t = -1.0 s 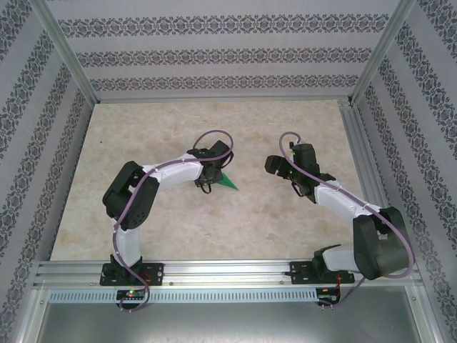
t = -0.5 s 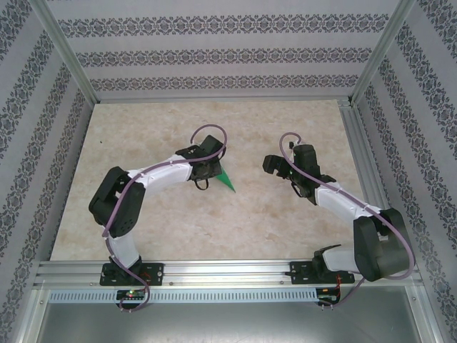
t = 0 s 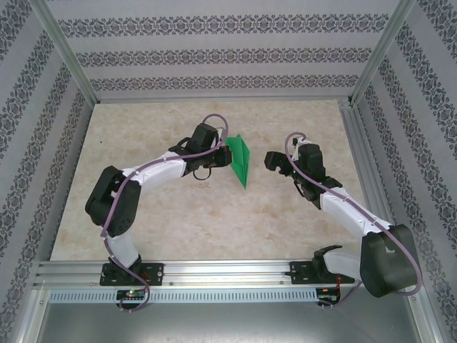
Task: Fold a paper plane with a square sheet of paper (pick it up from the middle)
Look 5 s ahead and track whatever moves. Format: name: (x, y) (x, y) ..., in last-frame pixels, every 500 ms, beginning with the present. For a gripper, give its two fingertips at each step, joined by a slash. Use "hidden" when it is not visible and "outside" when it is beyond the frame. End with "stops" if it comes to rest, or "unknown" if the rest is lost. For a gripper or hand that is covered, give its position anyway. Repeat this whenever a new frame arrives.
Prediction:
green paper plane: (238, 157) (241, 169) (241, 170) (241, 170) (240, 171) (237, 173) (236, 174) (235, 172) (227, 157) (223, 149) (224, 149)
robot's left gripper: (230, 158)/(230, 158) (233, 168)/(233, 168) (232, 167)/(232, 167) (232, 170)/(232, 170) (232, 170)/(232, 170) (224, 173)/(228, 172) (208, 170)/(214, 168) (176, 164)/(193, 157) (148, 171)/(171, 160) (147, 174)/(170, 163) (148, 176)/(171, 165)
robot's right gripper: (268, 156)/(289, 160) (249, 173)/(261, 175) (240, 177)/(249, 178) (238, 179)/(247, 181) (237, 180)/(244, 181) (239, 182)/(244, 182) (238, 182)/(242, 182) (241, 180)/(241, 180) (226, 152)/(226, 152) (225, 153)/(226, 153) (223, 157)/(230, 156)

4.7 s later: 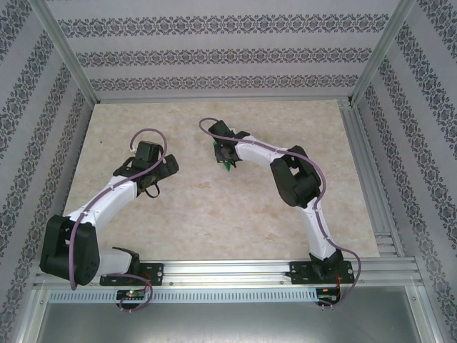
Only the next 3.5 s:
robot's left gripper: (148, 175)/(171, 165) (148, 176)/(170, 165) (148, 175)/(171, 164) (133, 163)/(157, 152) (119, 168)/(144, 159) (132, 162)/(157, 161) (138, 158)/(161, 159) (139, 156)/(163, 157)
robot's right gripper: (225, 156)/(228, 156) (222, 157)/(230, 156) (220, 143)/(234, 143) (265, 123)/(292, 128) (319, 150)/(344, 160) (308, 147)/(333, 154) (306, 150)/(331, 154) (305, 147)/(330, 151)

